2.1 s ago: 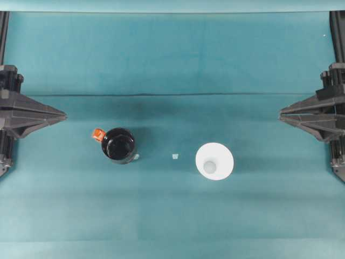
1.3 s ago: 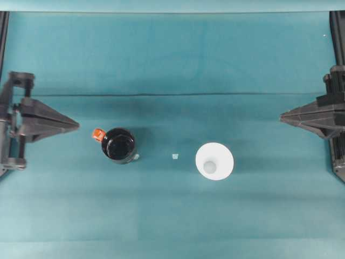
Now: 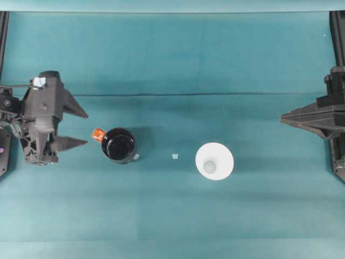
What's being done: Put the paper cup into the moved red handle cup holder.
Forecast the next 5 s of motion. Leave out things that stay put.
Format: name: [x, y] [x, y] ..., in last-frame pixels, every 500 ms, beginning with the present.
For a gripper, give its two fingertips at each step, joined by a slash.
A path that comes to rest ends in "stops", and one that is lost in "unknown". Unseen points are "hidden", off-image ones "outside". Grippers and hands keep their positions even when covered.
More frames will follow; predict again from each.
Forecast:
black cup holder with red handle: [118, 145] [118, 145] [118, 145] [118, 145] [118, 145] [118, 145] [118, 145] [117, 142] [116, 136] [120, 127] [134, 132]
robot's left gripper: [92, 113]/[91, 148] [98, 117]/[92, 152] [108, 122]/[101, 154] [111, 120]/[104, 152] [111, 122]/[103, 154] [110, 126]/[104, 150] [106, 134]/[104, 143] [110, 132]/[107, 141] [105, 123]/[103, 134] [107, 114]/[106, 125] [127, 112]/[125, 124]

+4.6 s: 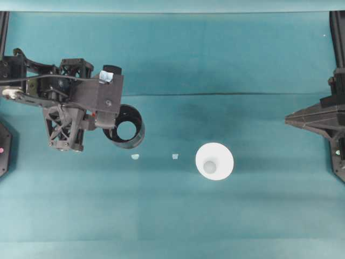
black cup holder with red handle: [121, 126] [136, 133] [151, 140] [167, 147] [171, 150] stops
robot's left gripper: [107, 114]/[106, 125] [135, 113]/[134, 124] [153, 115]/[152, 126] [153, 136]/[152, 146] [158, 140]/[157, 150] [158, 141]/[157, 151] [158, 142]/[157, 152] [160, 141]/[158, 152] [164, 132]/[160, 161] [133, 123]/[128, 155] [114, 123]/[110, 156]

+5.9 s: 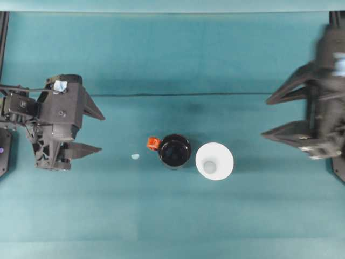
white paper cup: [215, 161] [215, 161] [215, 161] [215, 161] [211, 155] [201, 139] [187, 130] [175, 139] [176, 147] stops
robot's right gripper: [260, 138]/[266, 97] [218, 148]/[229, 112] [215, 159]/[228, 128] [215, 155]/[222, 139] [217, 150]/[217, 150] [215, 122]/[215, 121] [186, 118]/[186, 118] [177, 129]/[177, 129] [178, 136]/[178, 136] [178, 136]/[178, 135] [168, 145]/[175, 130]

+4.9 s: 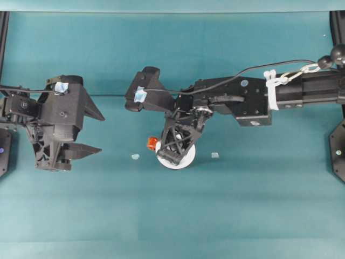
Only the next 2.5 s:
robot's left gripper: [108, 118]/[104, 153] [108, 118]/[104, 153] [106, 119]/[102, 153] [100, 118]/[97, 153] stops
robot's right gripper: [169, 141]/[173, 133] [169, 151]/[180, 126] [171, 143]/[182, 116] [179, 141]/[186, 111] [186, 139]/[193, 108] [192, 137]/[199, 104]

